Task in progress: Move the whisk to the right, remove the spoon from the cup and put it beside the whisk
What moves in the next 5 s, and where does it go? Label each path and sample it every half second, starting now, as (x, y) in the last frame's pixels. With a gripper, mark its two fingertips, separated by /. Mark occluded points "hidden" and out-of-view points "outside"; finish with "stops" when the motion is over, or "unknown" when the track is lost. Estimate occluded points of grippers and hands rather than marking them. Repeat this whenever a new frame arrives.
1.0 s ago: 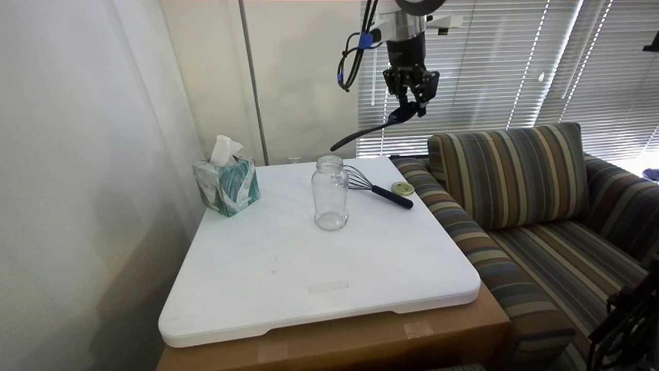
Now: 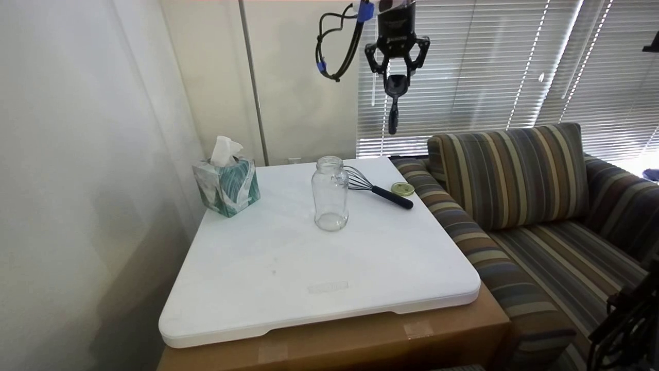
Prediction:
black serving spoon: (394, 102) (402, 105) (395, 104) (383, 123) (382, 145) (396, 154) (389, 162) (384, 182) (390, 193) (398, 197) (396, 199)
gripper: (386, 86)/(406, 84) (389, 90)/(408, 86) (375, 87)/(393, 83) (349, 103)/(366, 99) (341, 131)/(354, 123) (353, 136)/(365, 130) (350, 144)/(362, 140) (344, 163)/(356, 159) (346, 177)/(358, 172) (354, 183)/(366, 177) (353, 177)/(366, 172)

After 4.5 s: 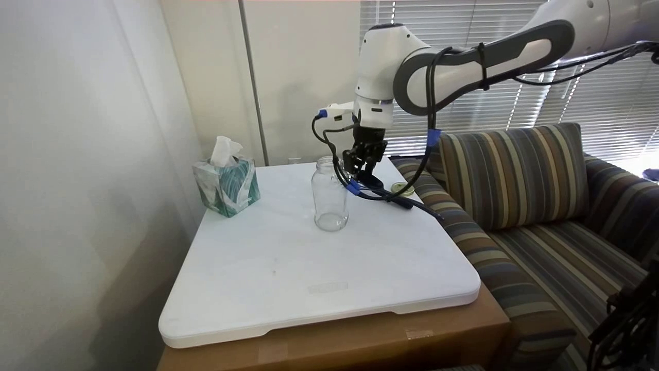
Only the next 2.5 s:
black serving spoon: (398, 197) (397, 199) (395, 202) (389, 209) (382, 217) (382, 217)
gripper: (354, 183)/(365, 177) (354, 177)/(366, 172) (352, 189)/(364, 184) (353, 189)/(365, 183) (349, 186)/(370, 177) (345, 152)/(369, 146)

